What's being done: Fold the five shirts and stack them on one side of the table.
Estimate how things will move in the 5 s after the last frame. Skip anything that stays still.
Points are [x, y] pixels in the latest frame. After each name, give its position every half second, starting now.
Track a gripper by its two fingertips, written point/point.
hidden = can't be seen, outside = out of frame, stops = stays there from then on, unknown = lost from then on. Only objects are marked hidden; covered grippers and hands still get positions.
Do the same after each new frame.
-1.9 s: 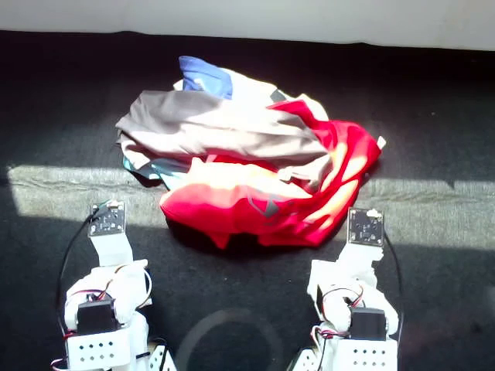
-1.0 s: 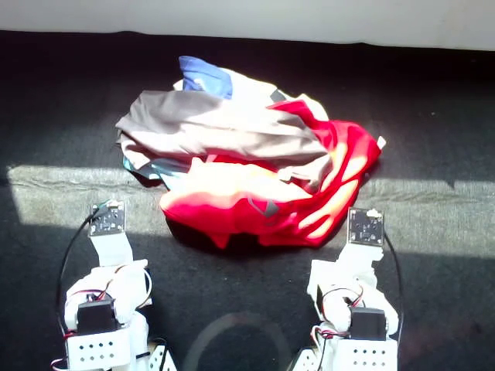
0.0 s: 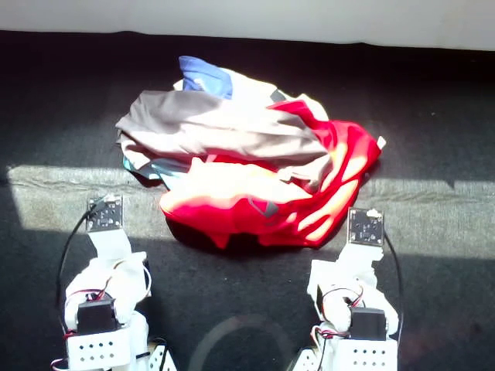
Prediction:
gray shirt: [223, 138] [223, 138] [223, 138] [223, 138] [224, 140] [207, 139] [73, 130] [9, 189] [3, 202] [5, 199] [6, 197]
dark blue shirt: [200, 104] [200, 104] [200, 104] [200, 104] [200, 104] [190, 104] [113, 125] [53, 153] [43, 158] stops
red shirt: [274, 181] [274, 181] [274, 181] [274, 181] [274, 181] [270, 173] [265, 173] stops
left gripper: [128, 254]/[137, 253] [123, 207]/[139, 206] [117, 169]/[160, 170] [132, 147]/[186, 146] [181, 142]/[201, 144] [162, 130]/[171, 133] outside outside outside outside [178, 162]/[203, 179]

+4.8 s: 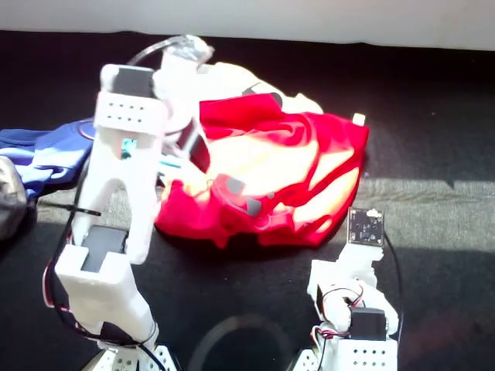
red shirt: [265, 173] [265, 173] [236, 174] [84, 191] [17, 216] [11, 221] [10, 224] stops
white printed shirt: [244, 133] [244, 133] [244, 133] [244, 133] [244, 133] [244, 133] [244, 133] [244, 133] [240, 128] [235, 122] [104, 144]
left gripper: [173, 155]/[207, 178] [186, 173]/[196, 180] [143, 152]/[150, 155] outside outside outside [70, 102]/[111, 97] [138, 149]/[169, 155] [152, 148]/[172, 153] [149, 131]/[156, 134] outside

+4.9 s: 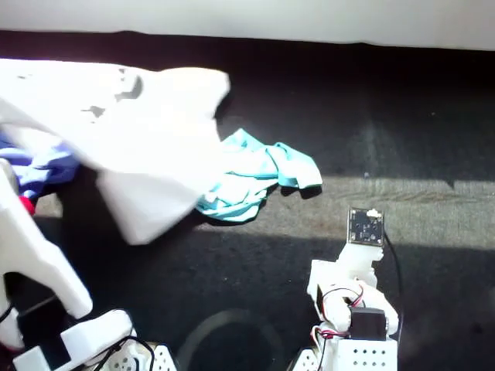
red shirt: [9, 225] [9, 236] hidden hidden hidden hidden hidden hidden hidden hidden hidden
white printed shirt: [125, 131] [17, 195] [19, 196] [19, 199] [19, 202] stops
turquoise printed shirt: [220, 172] [220, 172] [220, 172] [220, 172] [220, 172] [220, 172] [220, 172] [220, 172] [220, 172] [221, 170] [206, 179]
left gripper: outside outside outside outside outside [201, 193]/[235, 185] [216, 195]/[238, 190] [219, 189]/[237, 186] [219, 191]/[230, 189] [209, 175]/[216, 174] [160, 191]/[167, 190]
right gripper: [333, 265]/[325, 264] [333, 265]/[325, 264] [333, 265]/[325, 264] [334, 247]/[326, 245] [335, 229]/[328, 227] [335, 214]/[329, 213] [350, 195]/[345, 193] [357, 184]/[353, 183] [358, 183]/[353, 182] [357, 184]/[352, 182] [324, 173]/[313, 174]

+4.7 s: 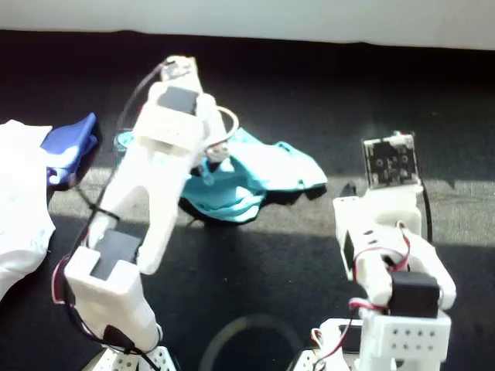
turquoise printed shirt: [221, 169] [195, 186] [169, 202] [169, 201] [192, 180] [219, 187] [237, 203] [217, 227] [203, 236] [191, 246] [184, 253]
left gripper: [203, 164]/[210, 163] [131, 208]/[138, 209] [59, 253]/[66, 254] [49, 254]/[56, 255] [70, 211]/[77, 213] [99, 189]/[106, 191] [116, 186]/[123, 190] [79, 236]/[86, 239] [52, 247]/[58, 250] [27, 260]/[34, 262] [16, 265]/[23, 267]
right gripper: [356, 184]/[350, 182] [302, 166]/[288, 169] [249, 149]/[225, 156] [239, 148]/[222, 154] [274, 117]/[265, 119] [317, 147]/[309, 148] [346, 200]/[338, 201] [323, 249]/[310, 254] [316, 189]/[288, 195] [226, 167]/[203, 175] [178, 165]/[157, 176]

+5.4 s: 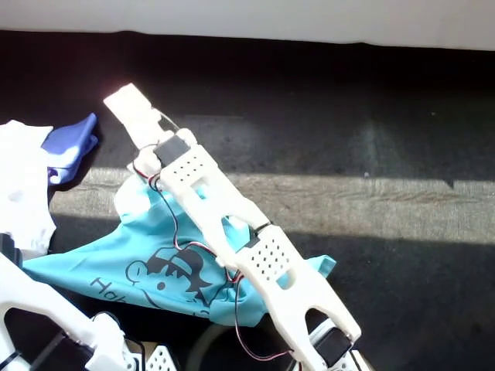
turquoise printed shirt: [181, 257] [181, 258] [184, 251] [200, 212] [210, 164] [230, 158] [251, 165] [268, 185] [271, 189] [275, 198] [261, 188]
left gripper: [15, 266]/[22, 268] [15, 266]/[22, 268] [16, 265]/[23, 267] [51, 184]/[59, 185] [42, 103]/[51, 103] [28, 111]/[31, 106] [13, 148]/[10, 137] [11, 191]/[6, 181] [32, 176]/[25, 167] [4, 199]/[0, 189] [23, 166]/[17, 157]
right gripper: [162, 175]/[142, 187] [147, 193]/[140, 199] [172, 163]/[165, 168] [237, 106]/[229, 108] [290, 34]/[280, 35] [365, 30]/[348, 26] [439, 52]/[416, 41] [479, 93]/[458, 83] [488, 81]/[472, 77] [493, 116]/[493, 105] [455, 73]/[438, 72]

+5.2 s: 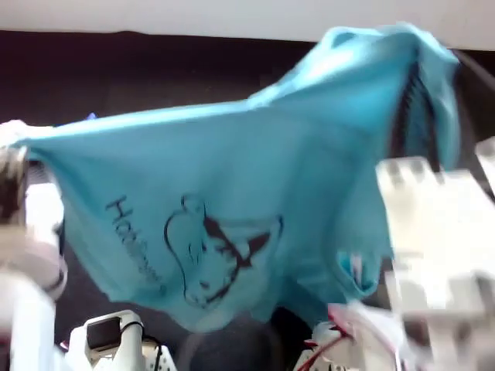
turquoise printed shirt: [255, 184] [235, 171] [223, 170] [223, 184] [224, 195] [227, 198] [227, 198] [227, 198] [227, 198] [228, 195] [229, 190]
left gripper: [31, 152]/[23, 144] [71, 113]/[72, 110] [97, 96]/[105, 98] [105, 113]/[112, 116] [117, 134]/[125, 138] [138, 162]/[148, 166] [128, 142]/[153, 145] [130, 147]/[152, 150] [133, 152]/[151, 154] [132, 135]/[140, 136] [128, 113]/[136, 114]
right gripper: [439, 56]/[416, 59] [354, 45]/[341, 49] [303, 53]/[296, 57] [304, 89]/[297, 92] [308, 114]/[300, 116] [317, 122]/[309, 124] [319, 123]/[310, 125] [319, 123]/[310, 125] [319, 123]/[310, 125] [323, 113]/[314, 116] [329, 99]/[321, 101]

